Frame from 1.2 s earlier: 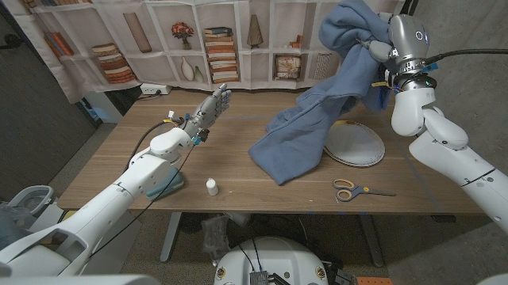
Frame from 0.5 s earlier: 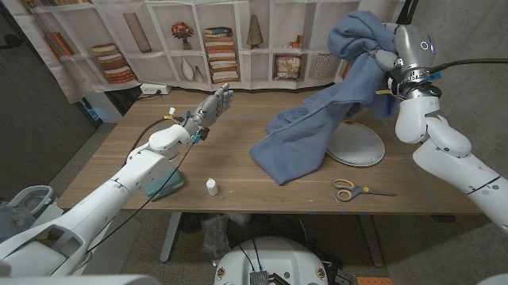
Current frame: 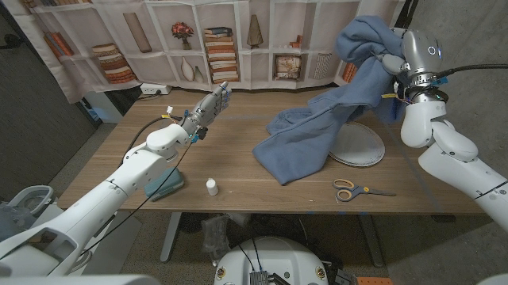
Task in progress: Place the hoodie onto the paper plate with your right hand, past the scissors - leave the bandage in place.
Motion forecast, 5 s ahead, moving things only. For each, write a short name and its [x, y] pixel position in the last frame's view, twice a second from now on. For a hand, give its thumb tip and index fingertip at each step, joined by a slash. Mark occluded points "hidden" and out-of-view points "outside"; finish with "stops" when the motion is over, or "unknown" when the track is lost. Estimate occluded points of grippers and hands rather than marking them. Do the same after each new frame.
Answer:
blue hoodie: [335, 107] [337, 111] [337, 117] [337, 122] [334, 128] [332, 133] [330, 137] [327, 140] [326, 142] stops
left robot hand: [225, 83]/[231, 90] [225, 83]/[230, 90] [225, 82]/[230, 90] [226, 84]/[230, 91] [227, 86]/[231, 93] [228, 88]/[232, 96] [228, 89]/[232, 97] [227, 90]/[232, 98] [226, 90]/[231, 98] stops
right robot hand: [375, 56]/[383, 41] [381, 62]/[387, 48] [382, 72]/[388, 58] [380, 81]/[385, 68] [374, 91]/[379, 78] [368, 101]/[373, 88] [365, 110]/[369, 97] [360, 118]/[364, 105] [355, 124]/[359, 110] [351, 127]/[354, 114] [346, 130]/[350, 116]

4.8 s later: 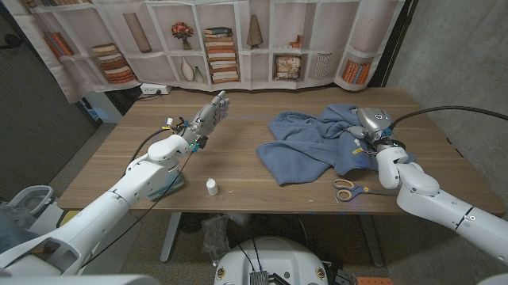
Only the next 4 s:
right robot hand: [348, 129]/[352, 116] [344, 131]/[348, 117] [342, 132]/[347, 117] [339, 132]/[346, 116] [335, 131]/[346, 115] [334, 131]/[345, 113] [332, 132]/[343, 112] stops

